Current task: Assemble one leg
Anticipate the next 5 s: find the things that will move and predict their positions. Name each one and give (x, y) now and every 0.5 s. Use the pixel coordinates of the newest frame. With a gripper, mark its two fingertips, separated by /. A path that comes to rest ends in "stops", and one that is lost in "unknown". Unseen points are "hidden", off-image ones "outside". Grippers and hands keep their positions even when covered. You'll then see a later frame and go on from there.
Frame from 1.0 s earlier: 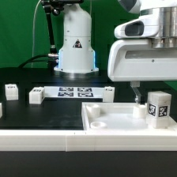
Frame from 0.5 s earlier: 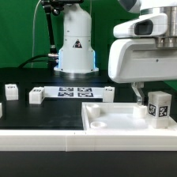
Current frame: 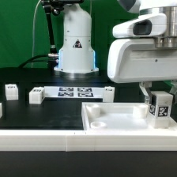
white table leg with tags: (160, 110) (159, 110) (157, 110) (158, 110) (158, 110) (158, 110) (158, 110) (158, 110) (158, 110) (159, 110) (153, 110)
white square tabletop: (126, 118) (126, 118) (126, 118) (126, 118) (126, 118) (126, 118) (126, 118) (126, 118) (124, 118) (126, 118) (122, 117)
gripper: (154, 104)/(167, 103) (152, 103)/(167, 103) (150, 103)/(166, 104) (153, 102)/(166, 105) (152, 101)/(166, 105) (145, 101)/(175, 107) (142, 103)/outside (143, 104)/(173, 102) (151, 104)/(165, 103) (152, 103)/(167, 103) (146, 102)/(161, 104)

